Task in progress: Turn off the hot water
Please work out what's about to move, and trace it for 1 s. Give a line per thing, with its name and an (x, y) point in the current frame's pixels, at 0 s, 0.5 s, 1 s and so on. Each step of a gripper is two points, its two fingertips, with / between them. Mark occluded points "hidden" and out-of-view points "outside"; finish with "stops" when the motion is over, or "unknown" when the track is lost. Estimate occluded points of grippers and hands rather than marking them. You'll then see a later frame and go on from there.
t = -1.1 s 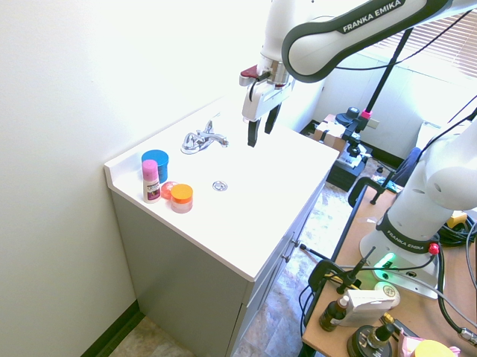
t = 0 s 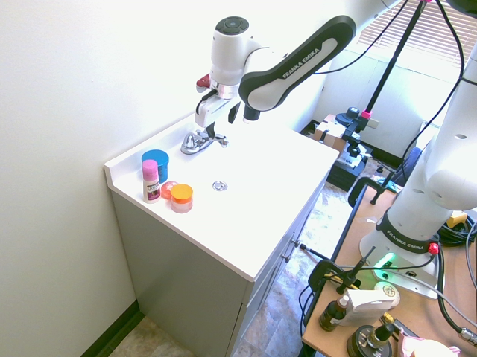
robot gripper: (212, 138)/(230, 122) (202, 140)/(220, 125) (189, 140)/(208, 125)

